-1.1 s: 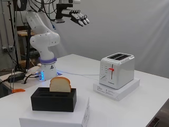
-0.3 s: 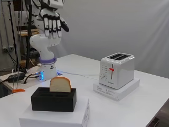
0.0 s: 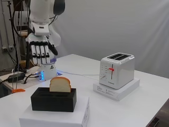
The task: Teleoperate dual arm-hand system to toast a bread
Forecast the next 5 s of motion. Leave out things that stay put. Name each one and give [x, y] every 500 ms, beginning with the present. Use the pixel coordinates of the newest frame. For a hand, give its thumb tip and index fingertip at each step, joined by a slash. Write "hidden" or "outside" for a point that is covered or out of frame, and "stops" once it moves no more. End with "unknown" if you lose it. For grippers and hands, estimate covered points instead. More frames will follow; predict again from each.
slice of bread: [60, 88] [60, 88] [61, 86] [61, 85] [59, 87] [72, 79] [95, 64] [118, 49] [122, 47] [121, 50] [120, 53]
five-fingered robot hand: [57, 55]/[49, 63] [63, 66]/[59, 77] [62, 72]/[63, 80] [60, 71]/[60, 75] [65, 69]/[60, 79] [77, 62]/[73, 73] [95, 52]/[97, 59] [113, 42]/[120, 46] [116, 43]/[125, 45] [115, 46]/[124, 47] [115, 49]/[124, 52]

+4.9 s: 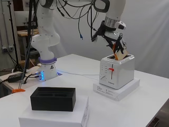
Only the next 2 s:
slice of bread: [120, 52] [121, 56] [122, 59] [122, 61] [123, 63]
red toaster lever: [111, 70] [111, 70] [111, 71] [111, 74] [111, 77]
five-fingered robot hand: [114, 49]/[123, 51] [118, 51]/[126, 55] [118, 58]/[125, 64] [115, 68]/[121, 77] [112, 77]/[117, 89]

